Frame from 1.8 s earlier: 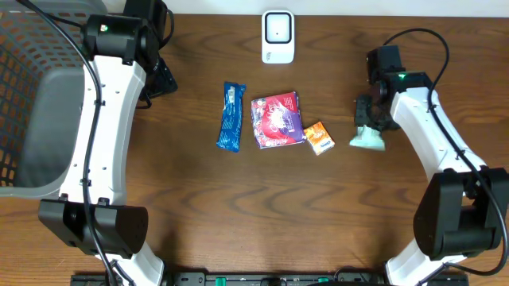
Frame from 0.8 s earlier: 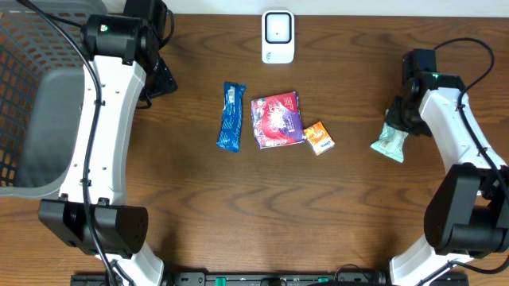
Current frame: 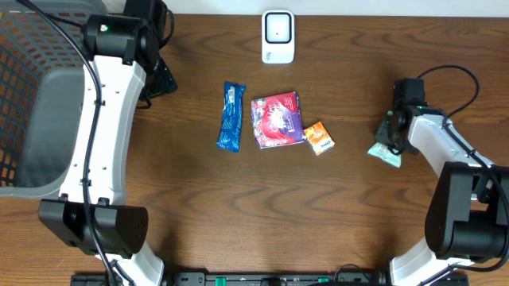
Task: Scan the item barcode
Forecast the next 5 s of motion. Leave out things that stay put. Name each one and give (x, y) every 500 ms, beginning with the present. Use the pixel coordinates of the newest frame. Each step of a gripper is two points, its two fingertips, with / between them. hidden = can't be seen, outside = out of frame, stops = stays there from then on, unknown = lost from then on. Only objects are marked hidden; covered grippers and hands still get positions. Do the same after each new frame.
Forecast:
mint green wipes packet: (390, 144) (389, 149) (387, 153) (348, 110) (332, 98) (344, 106) (359, 117) (354, 118) (348, 119) (344, 120) (345, 123)
right gripper: (379, 140)/(396, 151) (381, 124)/(409, 136) (373, 149)/(396, 161) (343, 116)/(347, 121) (324, 104)/(327, 109) (348, 108)/(351, 114) (377, 122)/(382, 135) (362, 120)/(372, 130) (348, 118)/(362, 125) (335, 118)/(354, 122) (347, 115)/(365, 122)

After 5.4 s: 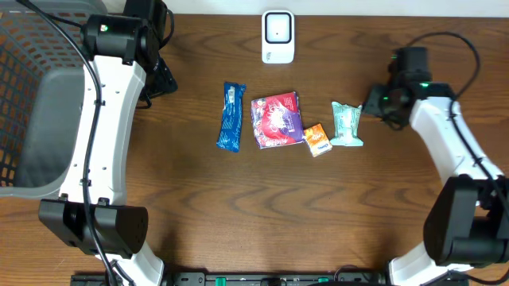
mint green wipes packet: (347, 124) (347, 124) (345, 124) (373, 128) (378, 131) (371, 132) (370, 131) (370, 132) (370, 133) (357, 124) (350, 120)
right gripper: (364, 107)/(379, 117) (344, 116)/(348, 122) (343, 119)/(346, 124) (361, 123)/(371, 129) (352, 128)/(368, 133) (338, 113)/(359, 117) (335, 109)/(359, 111) (333, 120)/(357, 122) (330, 131)/(352, 136) (334, 120)/(352, 126) (346, 113)/(358, 119)

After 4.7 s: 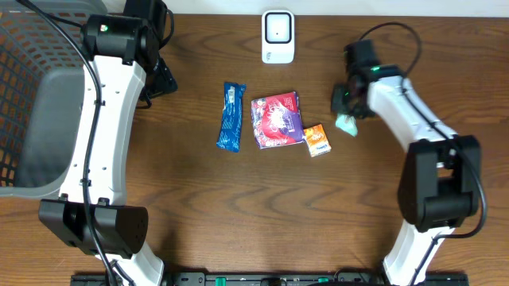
mint green wipes packet: (348, 118) (352, 121) (354, 123) (353, 124) (353, 124) (353, 124) (353, 124) (353, 124) (353, 126) (402, 130) (406, 128)
right gripper: (337, 110)/(354, 115) (352, 115)/(361, 122) (369, 118)/(373, 125) (385, 113)/(391, 118) (362, 116)/(368, 123) (350, 114)/(361, 122) (347, 110)/(365, 119) (340, 110)/(366, 120) (343, 124)/(362, 133) (387, 120)/(406, 126) (346, 109)/(361, 114)

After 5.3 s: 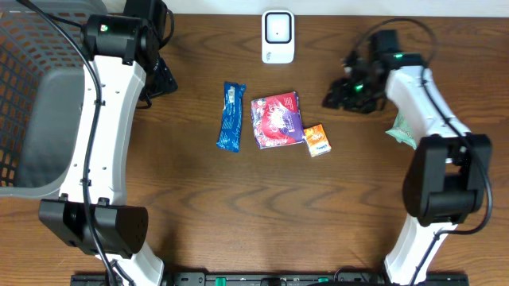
small orange tissue pack: (317, 140) (317, 140) (332, 133) (359, 120) stops
purple and red square pack: (278, 120) (278, 120) (278, 120) (278, 120) (278, 120) (277, 120) (277, 124) (305, 110) (325, 92) (295, 108) (281, 120)
right gripper: (324, 102)/(337, 107) (314, 130)/(324, 135) (333, 124)/(338, 132) (352, 108)/(356, 117) (326, 94)/(328, 106) (300, 87)/(300, 100) (281, 113)/(281, 122) (305, 107)/(309, 115) (309, 100)/(318, 108) (278, 113)/(285, 121) (279, 107)/(284, 117)

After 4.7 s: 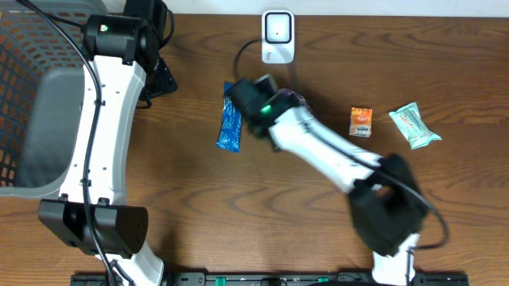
purple and red square pack: (285, 114) (278, 126) (276, 131) (296, 125) (310, 120) (312, 120) (312, 120) (312, 120) (317, 118) stops
right gripper: (270, 118)/(278, 126) (286, 98)/(290, 110) (288, 105)/(289, 113) (309, 108)/(311, 114) (322, 98)/(328, 104) (284, 82)/(285, 93) (237, 102)/(238, 120) (250, 96)/(251, 116) (319, 63)/(320, 76) (375, 83)/(383, 94) (419, 100)/(434, 109)

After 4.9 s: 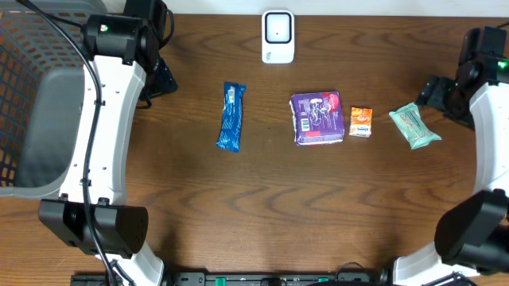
mint green wipes packet: (414, 126) (414, 126) (414, 126) (414, 126) (414, 126) (414, 126) (415, 125) (408, 122) (374, 106) (345, 73) (289, 25)
right gripper: (419, 99)/(433, 108) (420, 102)/(434, 110) (400, 108)/(421, 115) (393, 114)/(417, 121) (399, 120)/(423, 125) (406, 122)/(427, 126) (410, 123)/(427, 126) (400, 122)/(413, 125) (369, 106)/(374, 111) (340, 76)/(345, 81) (285, 28)/(290, 37)

